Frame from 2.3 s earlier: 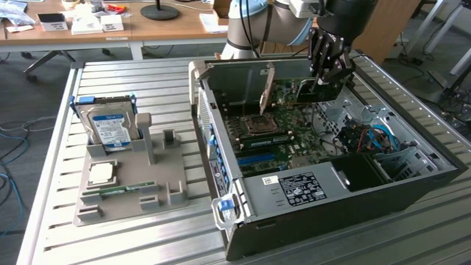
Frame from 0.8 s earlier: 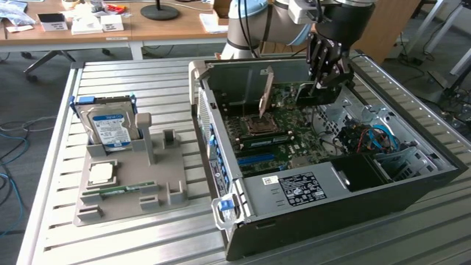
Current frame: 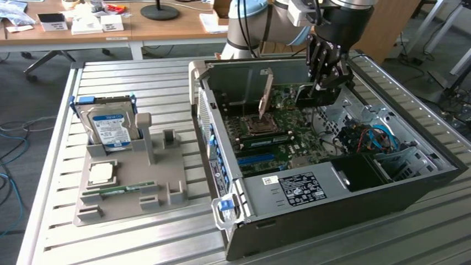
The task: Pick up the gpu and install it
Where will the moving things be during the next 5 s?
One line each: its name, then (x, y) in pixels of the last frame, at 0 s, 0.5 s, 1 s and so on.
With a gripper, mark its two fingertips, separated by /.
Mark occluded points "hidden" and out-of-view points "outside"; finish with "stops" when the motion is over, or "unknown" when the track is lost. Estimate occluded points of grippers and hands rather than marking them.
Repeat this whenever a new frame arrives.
graphics card: (300, 96) (300, 97) (300, 97) (298, 101) (293, 105) (289, 108) (287, 111) stops
gripper: (311, 90)/(314, 96) (311, 90)/(314, 96) (311, 91)/(315, 97) (309, 94)/(312, 100) (305, 98)/(308, 104) (300, 102)/(303, 108) (298, 106)/(301, 112) stops

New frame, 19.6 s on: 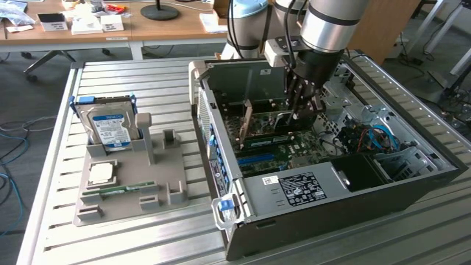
gripper: (289, 117)/(292, 123) (289, 118)/(292, 124) (289, 118)/(292, 124) (289, 118)/(291, 124) (288, 118)/(291, 124) (288, 118)/(291, 124) (287, 119)/(290, 124) (286, 119)/(289, 125) (284, 120)/(287, 126) (283, 123)/(286, 129) (282, 125)/(285, 131)

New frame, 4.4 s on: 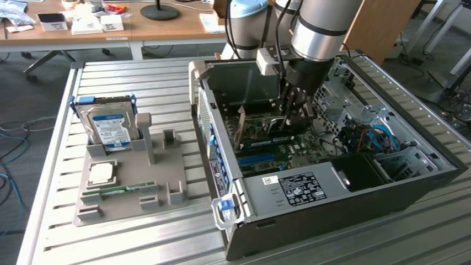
graphics card: (272, 129) (272, 130) (272, 132) (272, 133) (272, 135) (271, 138) (270, 140) stops
gripper: (283, 123)/(286, 129) (282, 125)/(285, 131) (282, 126)/(285, 132) (283, 128)/(285, 134) (282, 129)/(285, 135) (281, 132)/(284, 138) (280, 134)/(283, 140) stops

